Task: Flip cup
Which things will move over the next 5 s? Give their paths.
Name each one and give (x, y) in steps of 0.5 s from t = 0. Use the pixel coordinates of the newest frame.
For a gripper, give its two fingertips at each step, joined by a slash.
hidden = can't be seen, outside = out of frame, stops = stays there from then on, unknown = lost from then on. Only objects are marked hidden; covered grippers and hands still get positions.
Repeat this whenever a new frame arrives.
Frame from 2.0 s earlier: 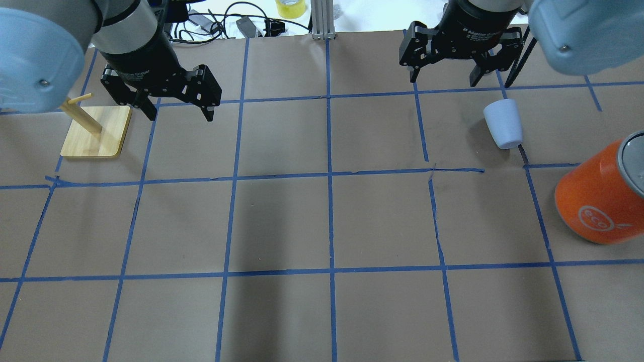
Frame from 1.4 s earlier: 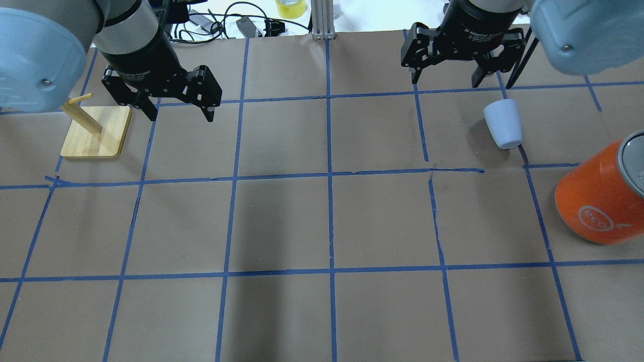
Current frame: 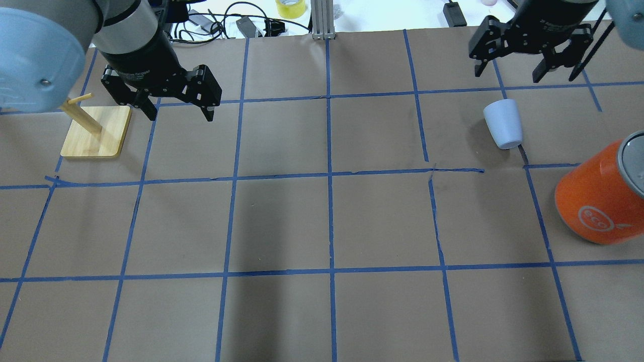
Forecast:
pale blue cup: (503, 124) (503, 124) (503, 124) (505, 124) (505, 123) (478, 120) (428, 118) (379, 116) (324, 136) (305, 149) (304, 155)
robot's right gripper: (494, 76)/(546, 80) (518, 97)/(559, 96) (506, 115)/(540, 112) (495, 124)/(528, 122) (491, 125)/(520, 123) (479, 113)/(505, 108) (402, 114)/(425, 100) (333, 135)/(352, 116) (310, 155)/(317, 129) (308, 162)/(307, 135) (311, 168)/(309, 142)

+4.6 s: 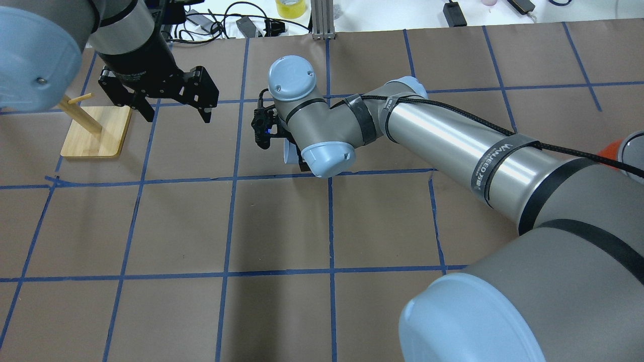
robot's left gripper: (155, 118)/(207, 118) (155, 119)/(207, 119) (156, 119)/(207, 119) (165, 129)/(214, 126) (199, 149)/(235, 137) (244, 148)/(270, 132) (261, 148)/(281, 132) (271, 151)/(289, 135) (284, 159)/(300, 141) (298, 157)/(310, 141) (306, 142)/(307, 141)
robot's right gripper: (309, 163)/(307, 137) (312, 170)/(309, 144) (323, 168)/(322, 135) (373, 154)/(375, 115) (447, 152)/(458, 107) (451, 124)/(496, 97) (448, 90)/(509, 86) stops

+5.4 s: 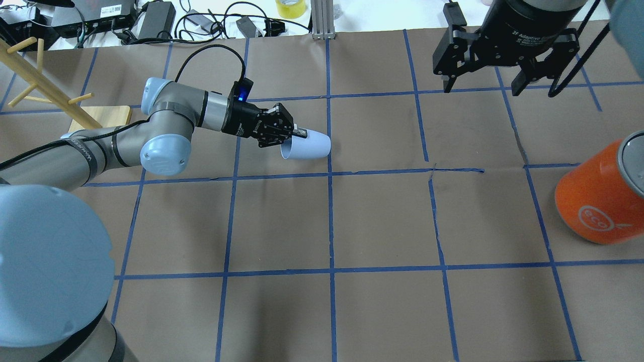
pale blue cup: (306, 145) (254, 135) (201, 122) (185, 119) stops
robot's left gripper: (302, 121)/(303, 119) (265, 120)/(267, 118) (210, 120)/(212, 119) (190, 111)/(192, 112) (187, 117)/(189, 118) (186, 116)/(191, 117) (165, 106)/(195, 112) (165, 94)/(210, 99) (139, 104)/(194, 111) stops

